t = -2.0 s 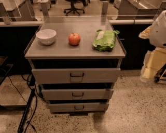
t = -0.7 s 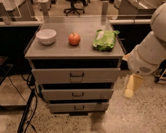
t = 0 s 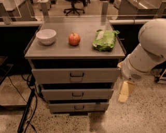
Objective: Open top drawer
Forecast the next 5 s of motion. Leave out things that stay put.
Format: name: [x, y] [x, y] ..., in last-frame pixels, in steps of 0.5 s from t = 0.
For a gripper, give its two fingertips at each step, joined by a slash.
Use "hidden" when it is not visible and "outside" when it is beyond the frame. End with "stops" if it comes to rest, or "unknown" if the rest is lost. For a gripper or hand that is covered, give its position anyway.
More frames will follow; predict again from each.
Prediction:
robot gripper: [120, 102]/[118, 65] [115, 103]/[113, 67] [106, 100]/[107, 68] [102, 97]/[104, 68] [100, 97]/[103, 69] [98, 96]/[101, 69] [96, 92]/[100, 67] [95, 90]/[99, 67] [94, 89]/[98, 67] [93, 91]/[97, 69] [93, 93]/[97, 69]

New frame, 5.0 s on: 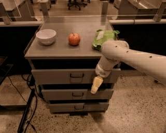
grey drawer with black handle: [76, 75] [76, 76] [76, 76] [76, 76] [76, 76] [76, 76] [76, 76] [76, 77] [76, 77] [76, 81] [76, 83]
robot gripper: [93, 93]/[97, 69] [94, 102]/[98, 75] [97, 106]/[101, 77] [98, 102]/[103, 73] [98, 92]/[103, 67] [96, 89]/[101, 66] [94, 89]/[99, 67] [92, 91]/[97, 69] [92, 94]/[96, 72] [92, 99]/[97, 76] [92, 100]/[97, 77]

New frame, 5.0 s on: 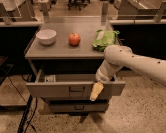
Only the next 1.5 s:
grey drawer with black handle: [76, 83] [76, 83] [76, 87] [75, 91]
robot gripper: [92, 100]/[97, 77] [92, 104]/[96, 80] [94, 109]/[98, 85] [96, 113]/[101, 89]

